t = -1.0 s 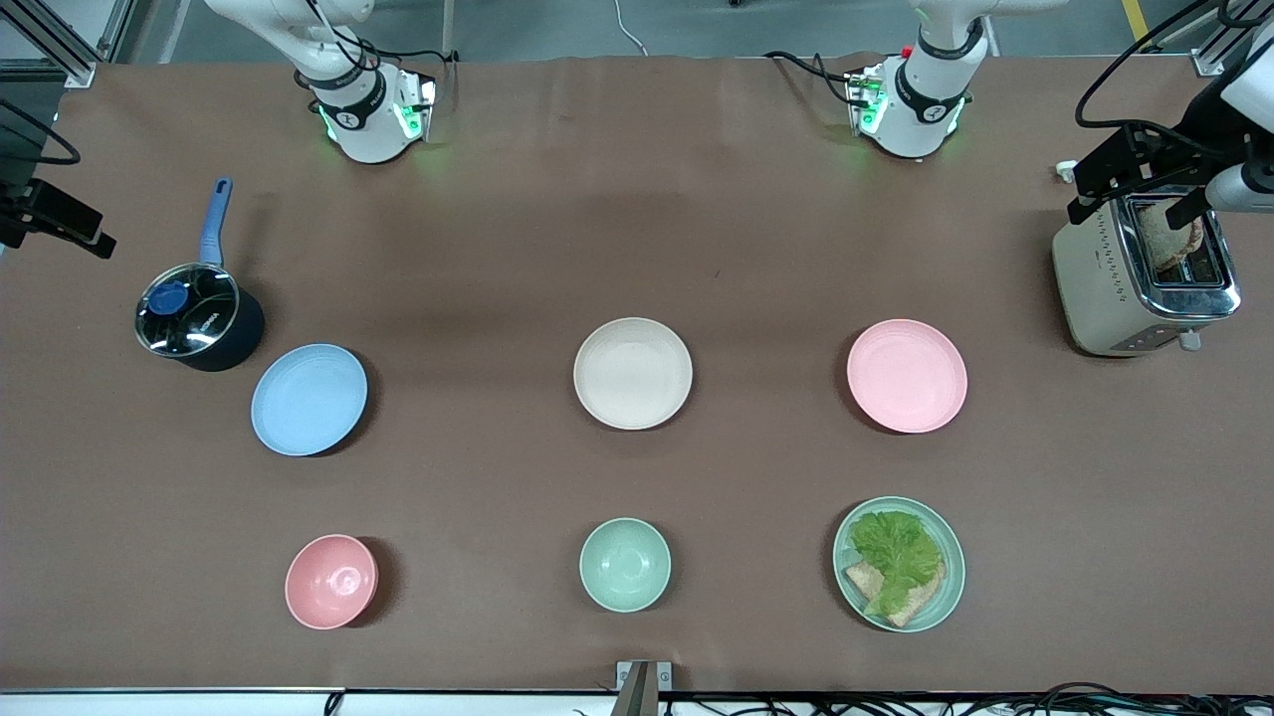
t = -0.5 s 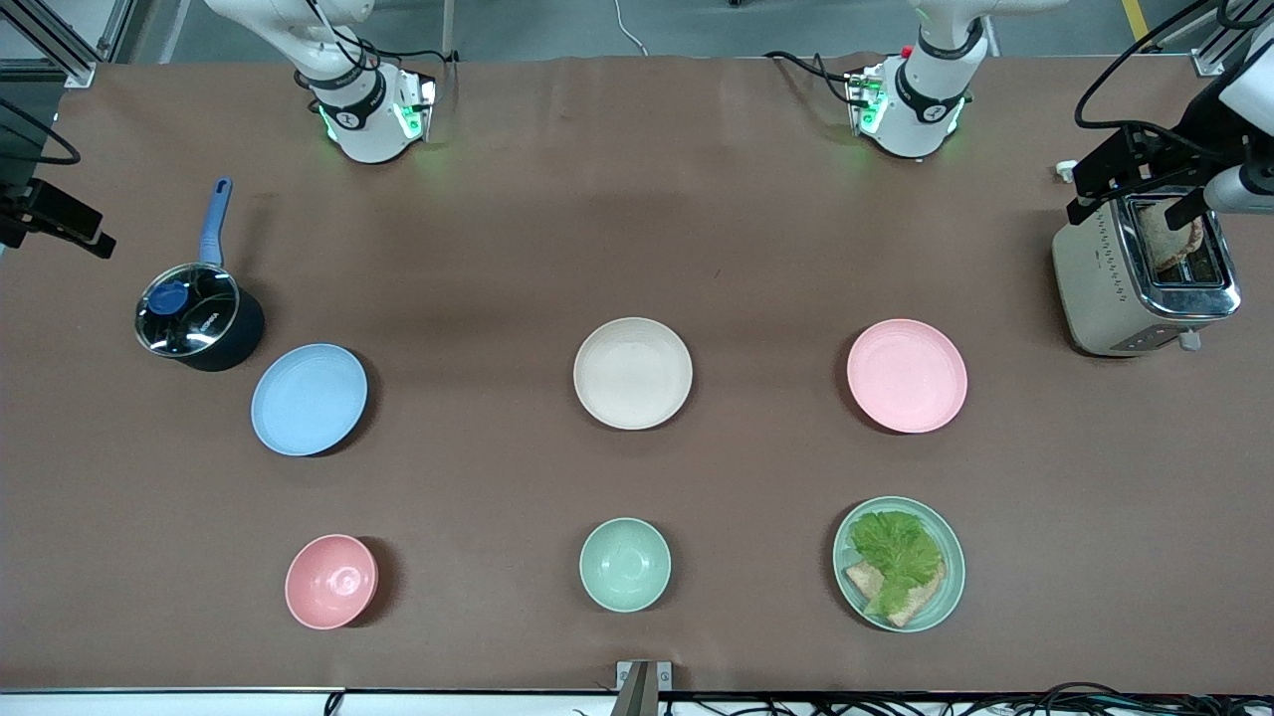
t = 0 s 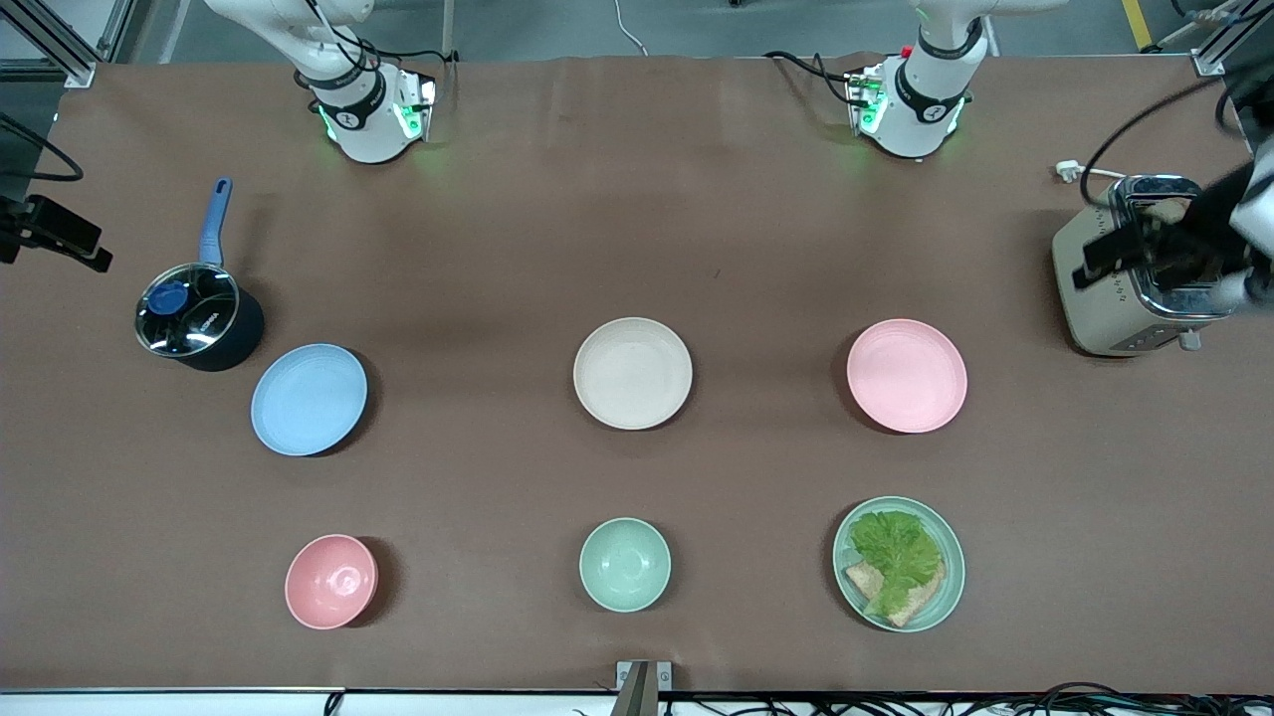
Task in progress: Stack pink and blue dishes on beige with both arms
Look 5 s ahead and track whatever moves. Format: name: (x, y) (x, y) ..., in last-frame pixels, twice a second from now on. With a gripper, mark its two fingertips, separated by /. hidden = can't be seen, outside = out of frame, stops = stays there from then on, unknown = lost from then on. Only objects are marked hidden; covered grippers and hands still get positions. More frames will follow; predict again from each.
pink plate: (906, 376) (906, 376) (906, 376) (905, 377) (890, 382) (793, 370) (707, 366) (639, 370) stops
blue plate: (309, 400) (309, 400) (309, 400) (309, 400) (306, 400) (289, 401) (302, 402) (351, 399) (475, 373) (614, 347) (631, 360)
robot's left gripper: (1079, 281)/(1156, 284) (1000, 373)/(1053, 379) (952, 368)/(993, 377) (946, 379)/(969, 382) (959, 392)/(962, 392) (873, 376)/(875, 377) (729, 363)/(731, 363) (689, 361)/(692, 360) (690, 371)/(723, 368) (873, 374)/(939, 378) (1039, 312)/(1122, 317)
robot's right gripper: (19, 256)/(105, 264) (71, 350)/(132, 342) (176, 408)/(223, 398) (242, 407)/(278, 397) (261, 403)/(281, 398) (256, 408)/(258, 407) (210, 398)/(212, 398) (286, 390)/(288, 390) (413, 364)/(416, 365) (557, 336)/(560, 336) (579, 350)/(581, 350)

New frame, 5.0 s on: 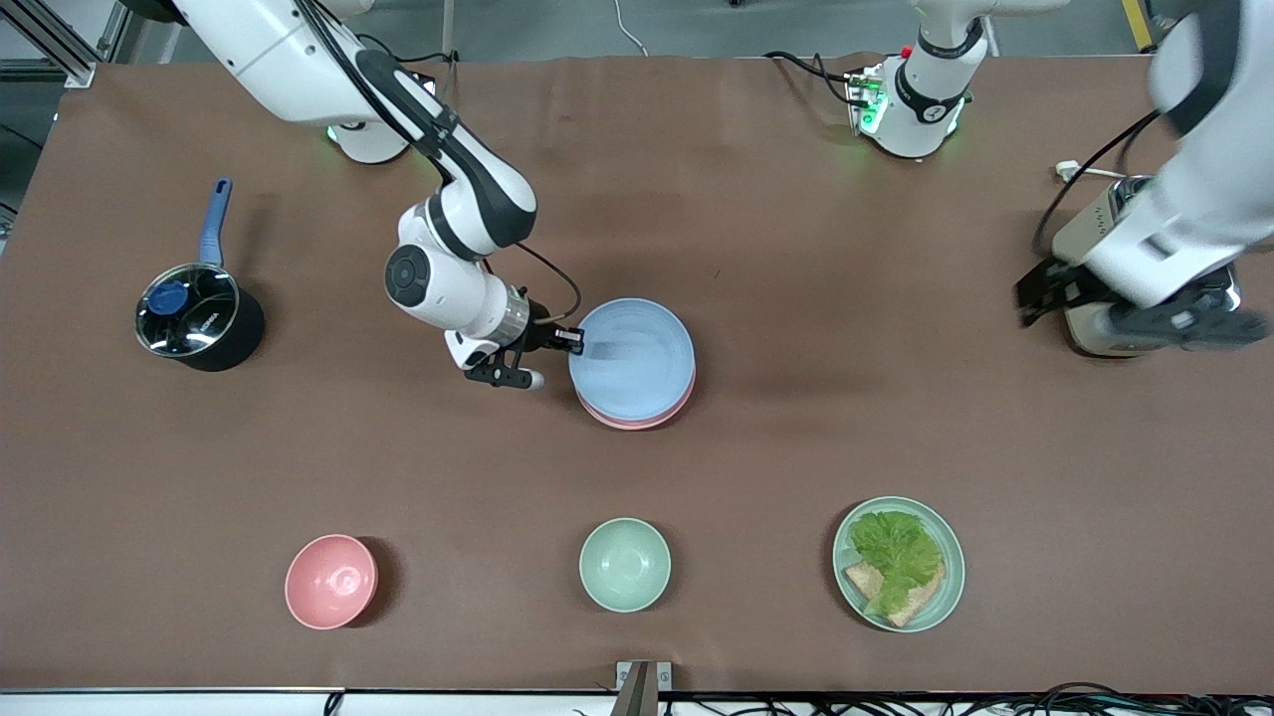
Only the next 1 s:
robot's left gripper: (1028, 319)/(1110, 324) (1116, 252)/(1213, 253) (1135, 224)/(1227, 227)
robot's right gripper: (578, 349)/(580, 350) (586, 351)/(593, 352) (530, 362)/(571, 364)

